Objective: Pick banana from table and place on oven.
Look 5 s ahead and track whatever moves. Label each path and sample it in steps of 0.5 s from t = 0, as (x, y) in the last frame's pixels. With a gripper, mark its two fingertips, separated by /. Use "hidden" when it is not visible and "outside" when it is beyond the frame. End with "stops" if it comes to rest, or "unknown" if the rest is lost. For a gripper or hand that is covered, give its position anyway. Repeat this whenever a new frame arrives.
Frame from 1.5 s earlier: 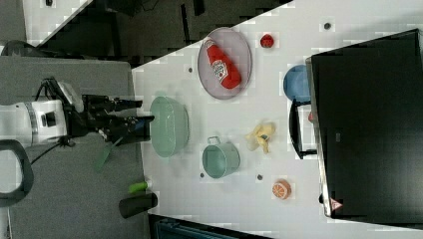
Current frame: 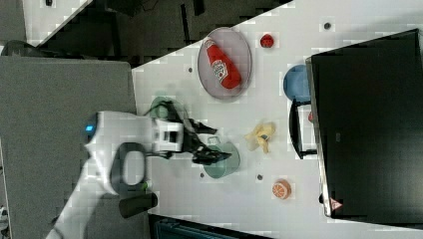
yellow plush peeled banana: (262, 136) (262, 136) (262, 136) (247, 133) (229, 129) (217, 125) (233, 122) (261, 122) (318, 130) (346, 134) (348, 135)
black two-finger gripper: (217, 131)/(231, 154) (234, 132)/(248, 154) (250, 133)/(265, 153) (240, 132)/(255, 148) (222, 130)/(236, 142) (210, 128)/(224, 137) (225, 125)/(241, 136) (252, 125)/(269, 138) (308, 134)/(324, 149) (325, 137)/(343, 156) (306, 134)/(328, 160)

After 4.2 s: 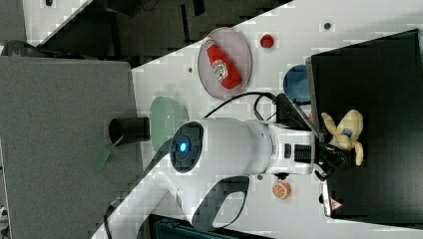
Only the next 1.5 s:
black two-finger gripper: (335, 139)/(351, 154) (316, 136)/(336, 158) (251, 126)/(271, 151) (134, 108)/(146, 130)

